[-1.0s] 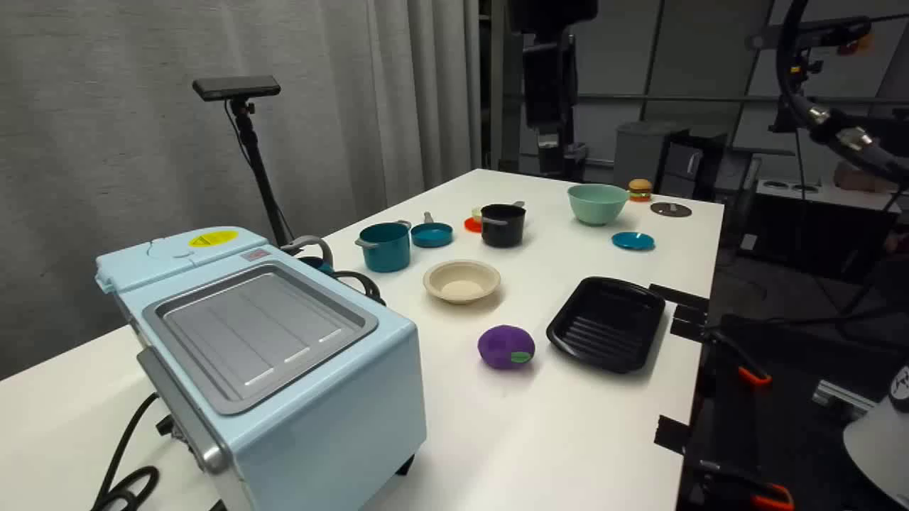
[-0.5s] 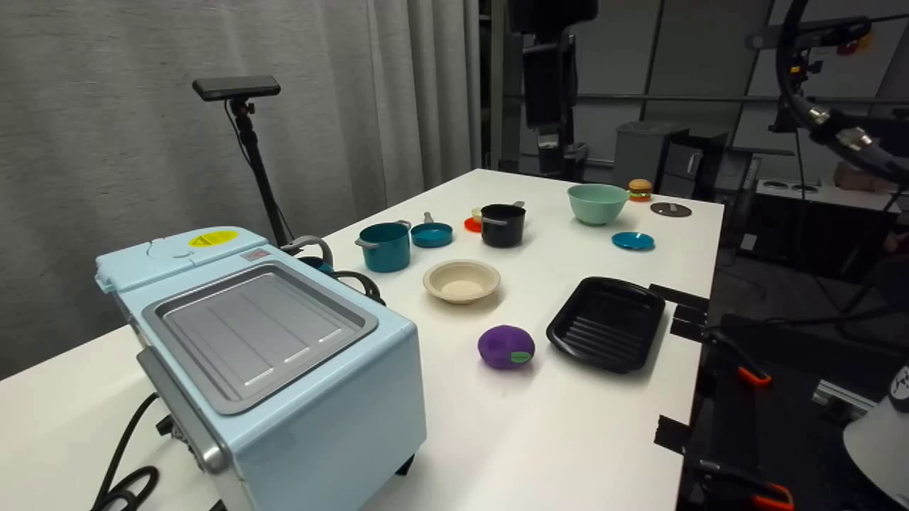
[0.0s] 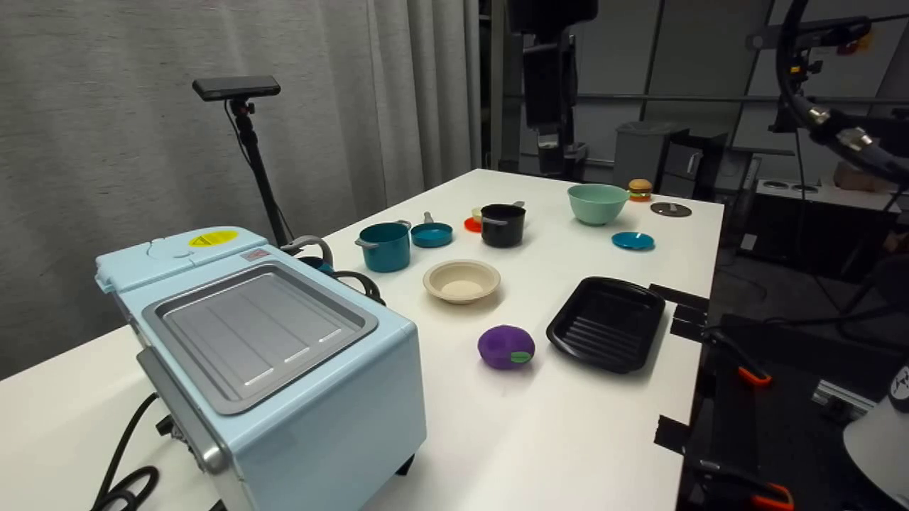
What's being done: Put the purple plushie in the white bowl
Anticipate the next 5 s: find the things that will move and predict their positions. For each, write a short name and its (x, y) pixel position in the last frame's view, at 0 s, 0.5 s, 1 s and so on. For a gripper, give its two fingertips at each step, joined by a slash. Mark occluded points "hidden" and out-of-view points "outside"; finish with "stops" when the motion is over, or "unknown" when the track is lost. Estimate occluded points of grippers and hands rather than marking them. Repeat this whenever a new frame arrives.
purple plushie: (506, 348) (506, 348) (506, 348) (506, 348) (506, 348) (506, 348) (504, 335) (496, 294) (478, 230) (466, 242) (461, 265)
gripper: (563, 142)/(552, 169) (561, 147)/(550, 173) (543, 197)/(530, 226) (527, 266)/(516, 302) (527, 308)/(517, 347) (525, 326)/(514, 364) (519, 340)/(513, 359) (509, 297)/(503, 306) (489, 230)/(481, 235) (478, 251)/(470, 256) (473, 271)/(465, 276)

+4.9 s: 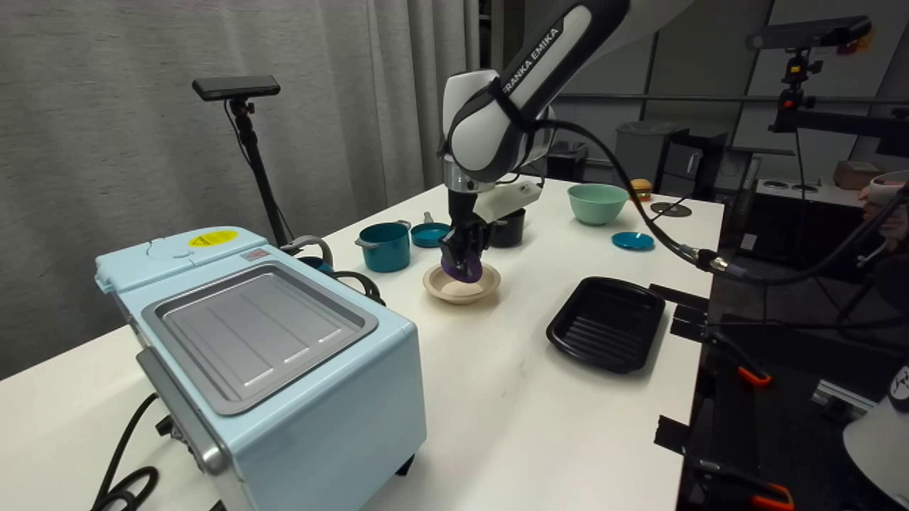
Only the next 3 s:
gripper: (473, 270)/(465, 274) (473, 278)/(464, 283) (478, 265)/(452, 279) (473, 242)/(442, 257) (471, 230)/(439, 244) stops

